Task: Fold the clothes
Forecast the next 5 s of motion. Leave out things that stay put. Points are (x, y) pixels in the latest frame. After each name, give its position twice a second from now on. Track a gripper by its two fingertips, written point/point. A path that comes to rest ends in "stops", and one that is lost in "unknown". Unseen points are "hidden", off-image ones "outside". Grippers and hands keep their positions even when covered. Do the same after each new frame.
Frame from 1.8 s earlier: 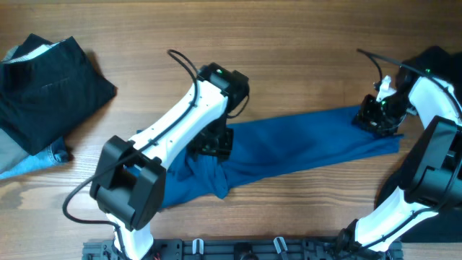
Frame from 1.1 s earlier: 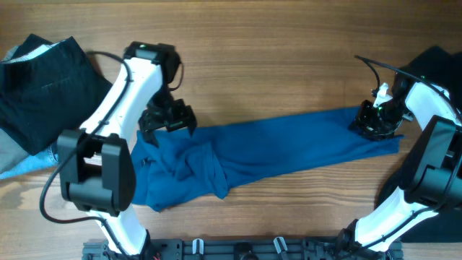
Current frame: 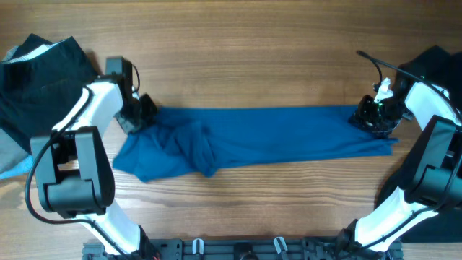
blue shirt: (247, 139) (240, 127) (233, 116) stops
robot's left gripper: (151, 122)/(151, 121) (122, 110)/(151, 92) (157, 109)/(188, 97) (172, 108)/(204, 97) (172, 106)/(188, 101) (173, 113)/(173, 113) (158, 130)/(158, 130) (164, 143)/(165, 143) (182, 113)/(182, 113) (195, 82)/(197, 82) (190, 94)/(208, 85)
robot's right gripper: (349, 120)/(359, 127) (343, 111)/(353, 119) (343, 113)/(353, 121) (344, 113)/(353, 121) (344, 115)/(355, 123) stops

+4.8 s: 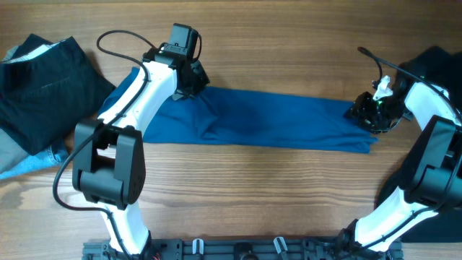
robot's left gripper: (193, 88)/(200, 85) (188, 107)/(206, 98) (203, 110)/(215, 106) (219, 126)/(233, 123) (171, 85)/(186, 78) (132, 93)/(145, 83) (136, 119)/(149, 111) (126, 126)/(141, 120) (115, 128)/(137, 119) (117, 120)/(143, 103) (119, 119)/(146, 100)
robot's right gripper: (345, 116)/(357, 124) (345, 116)/(357, 125) (345, 117)/(357, 125) (345, 117)/(357, 125) (345, 117)/(357, 126) (345, 117)/(357, 126) (345, 117)/(357, 126) (345, 118)/(357, 126) (346, 120)/(360, 129) (363, 100)/(389, 106) (350, 132)/(375, 135)

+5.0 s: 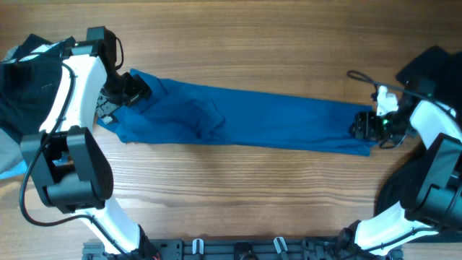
blue shirt: (234, 117) (234, 117) (234, 117) (263, 110) (232, 112) (229, 112) stops
robot's left gripper: (119, 119)/(146, 100) (119, 119)/(146, 100) (118, 120)/(146, 101) (118, 120)/(146, 101) (118, 121)/(146, 102) (118, 121)/(146, 102) (118, 121)/(146, 102) (118, 121)/(146, 102) (117, 121)/(147, 101) (130, 113)/(160, 99) (141, 120)/(169, 108)
robot's right gripper: (350, 132)/(375, 135) (347, 128)/(360, 131) (356, 125)/(357, 126) (392, 95)/(393, 96) (323, 81)/(324, 82) (279, 94)/(280, 95) (275, 100)/(276, 100) (258, 101)/(270, 102) (273, 101)/(288, 103) (268, 117)/(282, 118) (268, 117)/(282, 118)

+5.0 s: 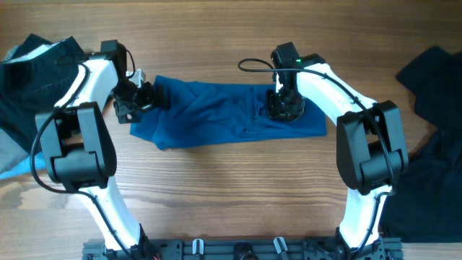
blue shirt: (226, 113) (230, 113) (235, 113) (189, 111) (203, 110) (221, 111) (224, 109) (225, 107) (226, 110) (227, 117) (235, 122)
robot's left gripper: (141, 120)/(169, 108) (161, 116)/(173, 111) (173, 114)/(173, 114) (124, 103)/(124, 103) (152, 72)/(152, 72) (229, 79)/(229, 79) (238, 88)/(253, 87) (174, 56)/(194, 47) (173, 72)/(192, 65) (179, 92)/(198, 86) (177, 139)/(194, 135)
robot's right gripper: (268, 117)/(282, 118) (268, 117)/(282, 118) (270, 119)/(282, 120) (291, 95)/(307, 98) (322, 97)/(339, 102) (324, 98)/(342, 103) (324, 100)/(342, 104) (291, 93)/(311, 96) (239, 108)/(256, 106) (240, 135)/(258, 134) (272, 109)/(291, 111)

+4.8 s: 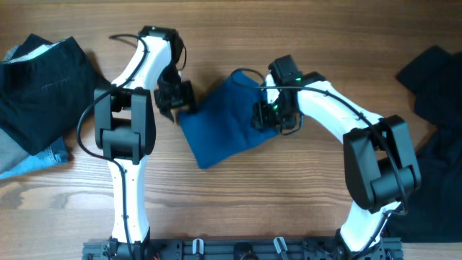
blue shirt: (227, 121) (247, 124) (250, 124) (250, 124) (256, 132) (205, 105) (144, 91) (77, 85) (36, 82) stops
robot's left gripper: (176, 120)/(193, 116) (179, 140)/(197, 136) (190, 90)/(215, 82) (214, 90)/(237, 86) (251, 115)/(256, 115) (221, 102)/(222, 102) (99, 41)/(100, 40) (7, 48)/(10, 45) outside/(3, 52) outside outside
robot's right gripper: (253, 125)/(272, 126) (285, 97)/(308, 98) (290, 106)/(315, 108) (290, 121)/(314, 122) (290, 121)/(314, 122) (291, 121)/(315, 122) (292, 120)/(316, 122) (292, 122)/(316, 124) (293, 124)/(317, 126) (292, 123)/(317, 125) (288, 115)/(314, 119)

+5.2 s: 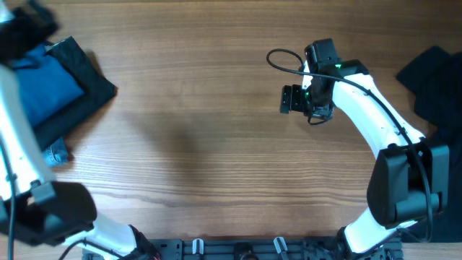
robot's left gripper: (22, 37)/(55, 13) (147, 85)/(183, 78) (139, 117)/(177, 111) (121, 123)/(162, 116) (113, 138)/(155, 132) stops
robot's right gripper: (280, 108)/(309, 113) (302, 101)/(333, 112) (312, 106)/(346, 116) (334, 112)/(371, 120) (328, 120)/(364, 129) (323, 121)/(358, 131) (349, 100)/(391, 105) (343, 126)/(386, 124) (330, 132)/(368, 128) (323, 136)/(361, 131) (323, 136)/(361, 131)

